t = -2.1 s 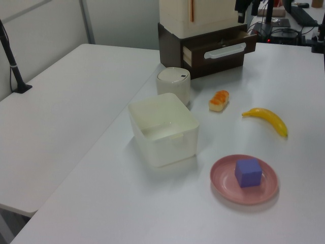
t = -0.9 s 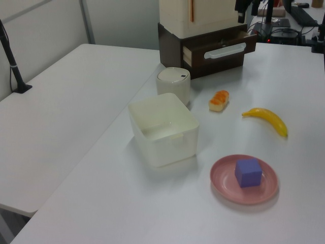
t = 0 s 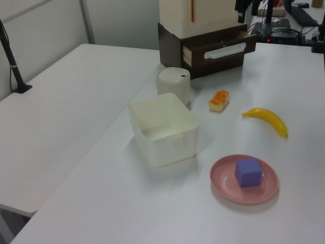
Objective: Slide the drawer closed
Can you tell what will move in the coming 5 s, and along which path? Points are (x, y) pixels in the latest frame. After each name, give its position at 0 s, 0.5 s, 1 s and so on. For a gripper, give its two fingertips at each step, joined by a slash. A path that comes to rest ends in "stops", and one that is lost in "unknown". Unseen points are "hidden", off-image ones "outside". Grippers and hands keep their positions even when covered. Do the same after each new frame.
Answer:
dark brown drawer with white handle: (220, 48) (220, 48) (220, 48) (220, 48) (220, 48) (220, 48) (220, 48) (219, 47) (217, 46) (215, 44) (213, 42)
gripper: (254, 15)/(241, 22) (253, 16)/(242, 23) (250, 29)/(248, 30) (239, 42)/(239, 42) (242, 47)/(242, 47) (241, 63)/(241, 63) (236, 65)/(236, 65) (231, 63)/(230, 63) (231, 64)/(231, 64) (230, 61)/(230, 61) (227, 55)/(227, 55)

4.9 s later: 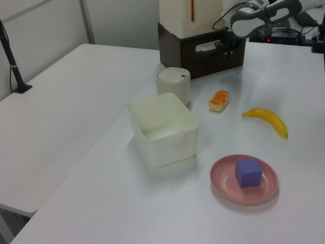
gripper: (228, 56)/(227, 56) (225, 53)/(225, 53) (225, 53)/(225, 53) (219, 51)/(219, 51) (233, 44)/(233, 44) (249, 29)/(249, 29) (252, 23)/(252, 23) (257, 18)/(257, 18) (262, 15)/(249, 17) (261, 14)/(248, 18) (260, 13)/(247, 17)

